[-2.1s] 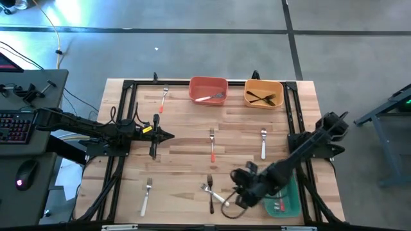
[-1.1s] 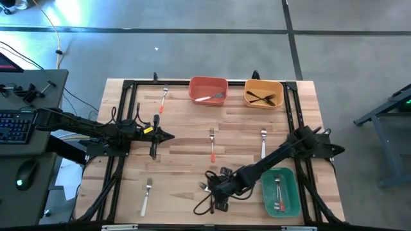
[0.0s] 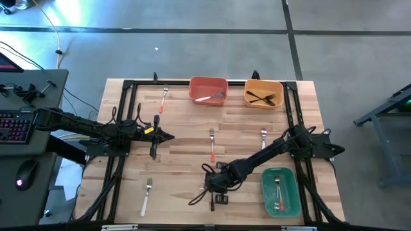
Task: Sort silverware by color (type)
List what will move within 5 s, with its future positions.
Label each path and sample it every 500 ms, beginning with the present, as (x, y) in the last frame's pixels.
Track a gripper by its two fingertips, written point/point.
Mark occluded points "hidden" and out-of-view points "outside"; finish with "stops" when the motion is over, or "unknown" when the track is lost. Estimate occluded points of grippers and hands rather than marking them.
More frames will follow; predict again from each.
robot's right gripper: (216, 189)/(216, 187) (215, 187)/(215, 187) (219, 173)/(219, 173) (228, 155)/(228, 155) (227, 161)/(227, 161) (227, 164)/(227, 164) (227, 166)/(228, 163) (225, 162)/(226, 161) (221, 152)/(221, 151) (208, 111)/(208, 111) (206, 87)/(206, 87)

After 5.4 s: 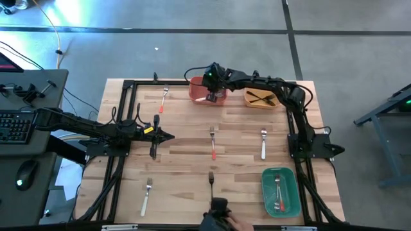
robot's left gripper: (175, 137)/(175, 137) (175, 137)/(175, 137) (175, 138)/(175, 138) (175, 138)/(175, 138) (175, 138)/(175, 138) (174, 141)/(174, 141) (174, 141)/(174, 141) (177, 135)/(177, 135) (166, 152)/(165, 155) (154, 169)/(153, 175) (152, 172)/(151, 179)
robot's right gripper: (208, 86)/(208, 85) (208, 84)/(208, 82) (204, 91)/(204, 91) (220, 104)/(220, 104) (227, 110)/(227, 110) (230, 110)/(230, 110) (235, 110)/(235, 110) stops

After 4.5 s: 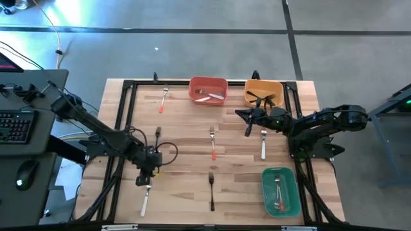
white-handled fork: (146, 197) (146, 197) (146, 198) (145, 200) (145, 202) (167, 173) (192, 122) (211, 85) (207, 84) (206, 88) (208, 94)
robot's left gripper: (154, 169)/(153, 175) (152, 172)/(151, 179) (150, 175)/(148, 182) (151, 179)/(149, 183) (147, 185)/(147, 186) (168, 166)/(168, 166) (187, 107)/(187, 107) (199, 81)/(199, 81) (197, 80)/(197, 80) (197, 83)/(197, 84) (196, 85)/(197, 86)

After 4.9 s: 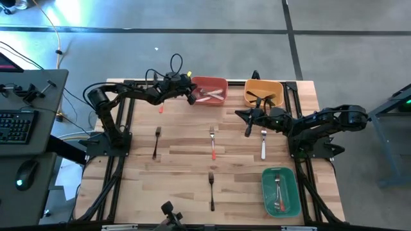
red-handled fork: (213, 143) (213, 143) (213, 143) (213, 143) (213, 143) (213, 142) (215, 140) (215, 143) hidden (225, 156) (226, 158)
robot's left gripper: (196, 85)/(197, 86) (193, 85)/(193, 85) (187, 97)/(187, 97) (187, 102)/(187, 102) (183, 105)/(183, 105) (182, 104)/(182, 104) stops
robot's right gripper: (235, 112)/(235, 112) (235, 113)/(235, 113) (233, 113)/(233, 113) (220, 125)/(220, 124) (211, 137)/(213, 133) (213, 138)/(215, 134) (215, 139)/(217, 135) (216, 141)/(219, 136) (218, 145)/(218, 144) (222, 150)/(222, 150) (225, 153)/(225, 153)

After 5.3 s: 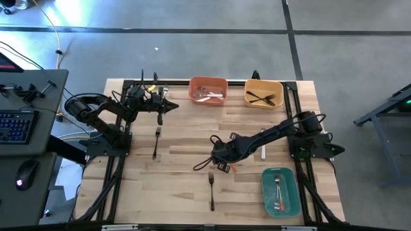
red-handled fork: (225, 158) (228, 157) (231, 156) (234, 156) (236, 158) hidden hidden (235, 155) hidden hidden hidden
robot's right gripper: (225, 153)/(225, 152) (223, 153)/(225, 149) (224, 154)/(225, 151) (227, 154)/(227, 154) (237, 157)/(237, 157) (232, 161)/(233, 157) (229, 155)/(231, 150) (232, 154)/(232, 153) (243, 155)/(243, 155) (258, 163)/(258, 163) (281, 193)/(281, 193)

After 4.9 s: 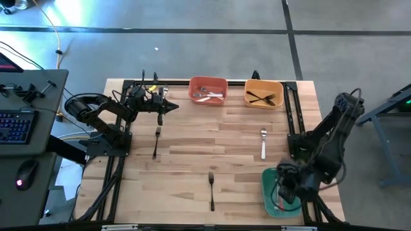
black fork: (156, 143) (156, 143) (156, 143) (156, 143) (156, 143) (156, 143) (156, 143) (157, 142) (168, 136) (193, 127) (195, 128)
robot's left gripper: (179, 106)/(179, 106) (179, 106)/(179, 106) (182, 113)/(182, 113) (181, 129)/(181, 129) (172, 128)/(172, 128) (156, 134)/(158, 136) (154, 135)/(158, 139) (156, 133)/(159, 136) (172, 133)/(172, 134) (195, 127)/(195, 127) (199, 128)/(199, 128)
robot's right gripper: (281, 187)/(281, 187) (280, 190)/(280, 190) (276, 188)/(278, 185) (255, 169)/(255, 169) (233, 152)/(233, 152) (230, 143)/(230, 143) (231, 146)/(231, 146) (231, 146)/(231, 146) (230, 144)/(230, 144) (213, 140)/(213, 137) (195, 134)/(196, 127)

